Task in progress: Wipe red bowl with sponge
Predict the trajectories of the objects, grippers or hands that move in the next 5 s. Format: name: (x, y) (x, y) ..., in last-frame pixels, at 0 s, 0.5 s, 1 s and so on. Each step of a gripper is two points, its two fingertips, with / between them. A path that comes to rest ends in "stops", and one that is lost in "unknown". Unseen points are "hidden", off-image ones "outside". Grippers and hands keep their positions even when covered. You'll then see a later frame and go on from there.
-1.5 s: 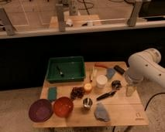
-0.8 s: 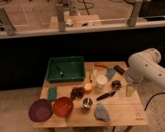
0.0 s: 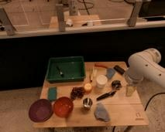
robot's right gripper: (128, 96)/(123, 78) (128, 96)/(123, 78) (127, 96)/(121, 77) (115, 89)/(102, 74) (110, 88)/(94, 75) (107, 85)/(90, 75) (97, 76)/(78, 75) (94, 74)/(76, 75) (90, 72)/(72, 74) (79, 71)/(61, 74) (72, 76)/(54, 79)

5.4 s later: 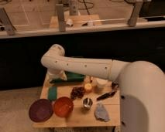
green sponge: (52, 94) (52, 94) (52, 94) (52, 94) (52, 94) (52, 94) (52, 94) (52, 94) (54, 94) (57, 88) (63, 84)
robot's right gripper: (65, 80)/(46, 84) (65, 80)/(46, 84) (66, 81)/(48, 84) (66, 83)/(49, 87) (63, 83)/(47, 88) (61, 85)/(45, 91) (60, 88)/(44, 94) (58, 90)/(46, 95) (58, 91)/(49, 94) (61, 85)/(52, 87) (67, 81)/(58, 82)

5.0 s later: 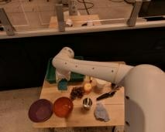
green sponge: (63, 84) (61, 93) (61, 95) (61, 97) (61, 101) (60, 105) (61, 107) (63, 109) (65, 107) (64, 105) (60, 106)
robot's right gripper: (67, 81)/(58, 82) (66, 88)/(57, 90) (62, 91)/(58, 91) (61, 92)/(59, 92) (60, 96)/(59, 97) (58, 100)/(57, 101) (59, 102)/(58, 103) (60, 103)/(59, 104) (62, 102)/(61, 103) (62, 100)/(61, 101) (56, 101)/(55, 102)

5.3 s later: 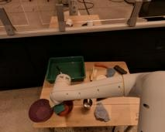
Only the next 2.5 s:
green sponge: (59, 108) (63, 109) (66, 107) (66, 105) (63, 107) (61, 108)
robot's right gripper: (56, 103)/(55, 104) (60, 105)/(59, 106) (63, 101)/(62, 102) (64, 99)/(63, 99) (59, 100)/(59, 100) (57, 102)/(56, 103)

